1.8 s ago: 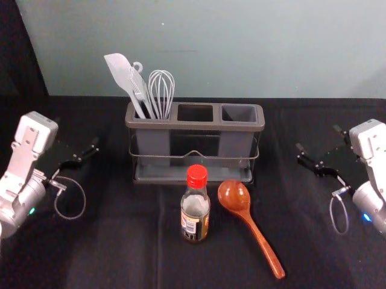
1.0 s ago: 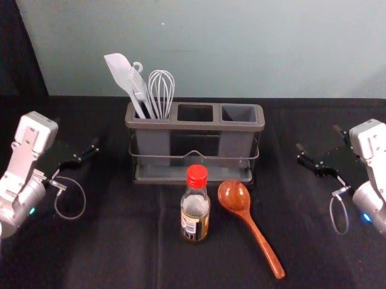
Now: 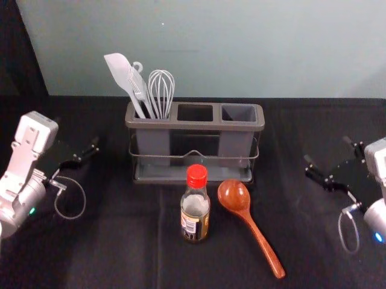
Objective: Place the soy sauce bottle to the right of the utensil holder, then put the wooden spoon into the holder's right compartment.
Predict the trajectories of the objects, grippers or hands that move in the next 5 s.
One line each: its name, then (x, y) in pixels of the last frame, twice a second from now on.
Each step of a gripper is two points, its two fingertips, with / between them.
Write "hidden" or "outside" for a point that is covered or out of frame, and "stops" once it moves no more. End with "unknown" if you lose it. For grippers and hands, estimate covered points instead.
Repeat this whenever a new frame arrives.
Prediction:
soy sauce bottle with red cap: (195, 205) (195, 205) (195, 205) (195, 205) (195, 205) (195, 205) (197, 203) (209, 198) (250, 184) (296, 169) (290, 150)
robot's right gripper: (310, 159)/(346, 141) (287, 178)/(324, 159) (244, 191)/(281, 168) (207, 196)/(243, 170) (189, 187)/(225, 162) (177, 183)/(211, 158) (182, 177)/(202, 162) (195, 169)/(209, 158) (256, 156)/(270, 148) (292, 139)/(307, 132) (286, 121)/(300, 115)

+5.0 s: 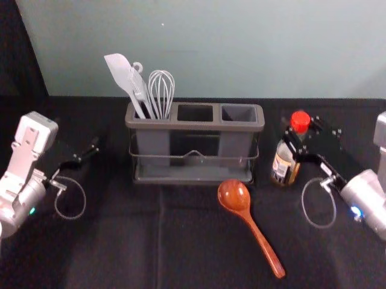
soy sauce bottle with red cap: (290, 150) (285, 144) (282, 146) (281, 143) (278, 144) stops
robot's right gripper: (286, 121)/(300, 115) (283, 116)/(296, 110) (281, 116)/(293, 111) (280, 114)/(292, 109) (275, 115)/(291, 108) (272, 116)/(302, 103) (281, 103)/(315, 88) (277, 103)/(315, 86) (244, 138)/(282, 117) (225, 177)/(262, 157) (224, 180)/(260, 160)

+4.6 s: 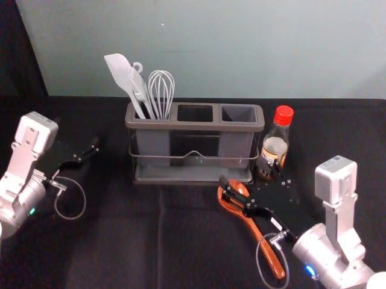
robot's right gripper: (224, 180)/(260, 161) (224, 180)/(260, 160) (226, 183)/(262, 164) (225, 200)/(260, 180) (225, 210)/(257, 190) (225, 208)/(257, 190) (223, 208)/(254, 190) (220, 206)/(252, 189) (219, 205)/(250, 187) (219, 205)/(250, 188) (221, 202)/(248, 188)

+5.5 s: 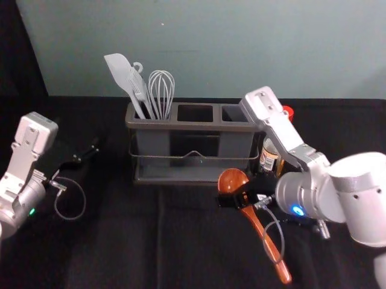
wooden spoon: (252, 218) (258, 188) (264, 158) (266, 152) (266, 151) (262, 118) (253, 70) (244, 49) (236, 44) (236, 71) (234, 93)
robot's right gripper: (221, 196)/(249, 180) (230, 174)/(260, 155) (237, 133)/(273, 111) (241, 129)/(277, 106) (240, 129)/(277, 106) (239, 98)/(275, 75) (225, 45)/(261, 19) (219, 21)/outside (214, 26)/(248, 3) (218, 47)/(250, 27) (218, 68)/(249, 49)

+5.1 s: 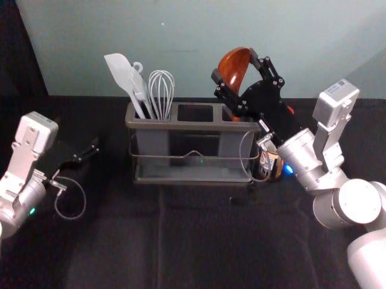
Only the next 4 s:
wooden spoon: (234, 98) (235, 108) (231, 110) (228, 112) stops
robot's right gripper: (218, 72)/(249, 54) (221, 84)/(252, 66) (219, 86)/(255, 66) (235, 44)/(277, 22) (292, 27)/(339, 5) (319, 69)/(363, 50) (312, 115)/(349, 99) (308, 125)/(344, 109) (309, 125)/(344, 109)

